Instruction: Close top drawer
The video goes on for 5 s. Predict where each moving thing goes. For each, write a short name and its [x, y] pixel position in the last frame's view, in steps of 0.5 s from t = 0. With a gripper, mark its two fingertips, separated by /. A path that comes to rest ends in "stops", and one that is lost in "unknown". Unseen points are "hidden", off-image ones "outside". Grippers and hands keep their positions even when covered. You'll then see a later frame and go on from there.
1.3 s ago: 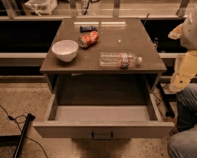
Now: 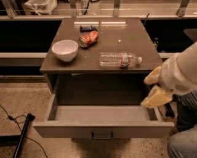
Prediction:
gray drawer with black handle: [103, 103] [103, 103] [103, 103] [103, 103] [103, 103] [103, 103] [103, 103] [103, 99] [103, 93] [103, 86] [102, 81]
yellow-fingered robot gripper: [144, 82]/[141, 104] [139, 104]/[138, 117] [134, 127]/[134, 130] [131, 133]/[131, 136] [128, 136]/[128, 139] [126, 136]/[126, 140] [125, 135]/[125, 138] [121, 128]/[121, 131] [117, 119]/[117, 122] [116, 110]/[116, 113] [117, 102]/[117, 106]

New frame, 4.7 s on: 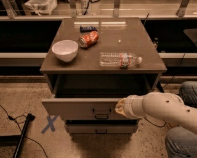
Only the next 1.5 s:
gray drawer with black handle: [102, 84] [102, 79] [102, 74] [102, 73]
yellow-fingered robot gripper: [116, 107]/[116, 110] [117, 100]/[116, 104] [116, 94]/[116, 98] [117, 93]/[116, 96]

